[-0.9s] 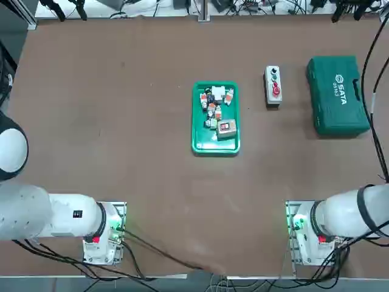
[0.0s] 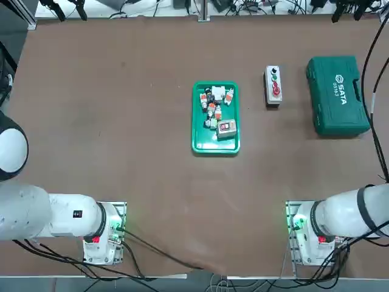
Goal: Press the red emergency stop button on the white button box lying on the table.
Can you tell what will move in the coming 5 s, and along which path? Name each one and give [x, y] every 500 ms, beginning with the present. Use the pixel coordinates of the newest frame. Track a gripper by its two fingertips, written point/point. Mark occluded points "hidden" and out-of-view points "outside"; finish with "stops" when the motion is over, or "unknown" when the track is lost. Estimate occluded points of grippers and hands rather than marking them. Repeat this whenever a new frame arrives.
right gripper: [334, 22]/[356, 20] [334, 22]/[356, 20] [333, 23]/[356, 21] [332, 27]/[351, 26] [327, 35]/[341, 34] [322, 44]/[330, 44] [310, 54]/[314, 54] [291, 70]/[295, 70] [281, 82]/[284, 82] [277, 88]/[280, 88] [276, 90]/[279, 90]

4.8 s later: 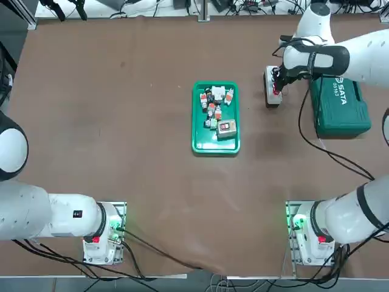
right gripper: [276, 90]/[279, 90] [275, 89]/[278, 89] [275, 89]/[278, 89] [274, 89]/[277, 89] [274, 90]/[277, 90] [274, 91]/[277, 91] [279, 82]/[282, 82] [290, 58]/[294, 59] [302, 39]/[312, 40] [314, 32]/[330, 33] [325, 24]/[348, 26]

